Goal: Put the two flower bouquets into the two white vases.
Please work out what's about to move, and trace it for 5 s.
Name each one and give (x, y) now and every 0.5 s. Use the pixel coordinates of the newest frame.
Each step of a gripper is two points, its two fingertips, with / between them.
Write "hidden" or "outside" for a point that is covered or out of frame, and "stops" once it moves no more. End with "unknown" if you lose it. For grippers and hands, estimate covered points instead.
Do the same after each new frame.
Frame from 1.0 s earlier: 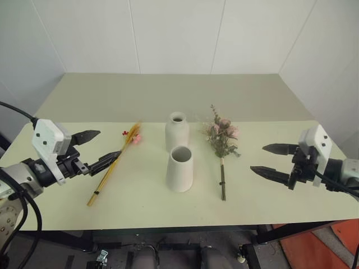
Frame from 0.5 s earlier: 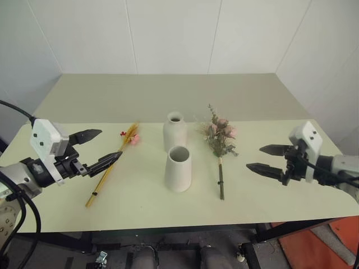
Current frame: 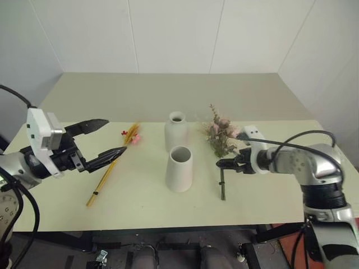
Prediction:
pink rose bouquet: (222, 146) (214, 106) (206, 55) (184, 22) (161, 31) (156, 50) (165, 74) (165, 75) (171, 74) (171, 74) (178, 74)
yellow wheat bouquet: (116, 159) (113, 160) (110, 162) (108, 163) (108, 163) (108, 163) (108, 163) (108, 163) (111, 161) (102, 155) (100, 56)
left gripper: (109, 121)/(127, 147) (109, 122)/(126, 147) (109, 122)/(126, 147) (108, 124)/(124, 149) (104, 122)/(121, 146) (101, 119)/(119, 143) (99, 118)/(117, 141) (89, 164)/(103, 159) (101, 173)/(111, 170) (95, 163)/(98, 160) (101, 78)/(104, 79)
right gripper: (220, 162)/(216, 164) (214, 128)/(208, 129) (206, 82)/(200, 82) (185, 52)/(179, 53) (165, 63)/(158, 64) (166, 76)/(154, 79) (187, 87)/(162, 96) (210, 109)/(201, 131) (230, 117)/(233, 145) (233, 120)/(235, 147) (251, 140)/(257, 168)

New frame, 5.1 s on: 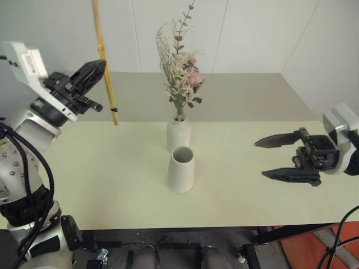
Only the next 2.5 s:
yellow wheat bouquet: (99, 36) (167, 48) (189, 69) (193, 94) (189, 114) (191, 113)
left gripper: (103, 61)/(105, 63) (165, 74)/(167, 77) (181, 103)/(183, 105) (179, 127)/(183, 133) (143, 141)/(153, 156) (103, 142)/(117, 161)

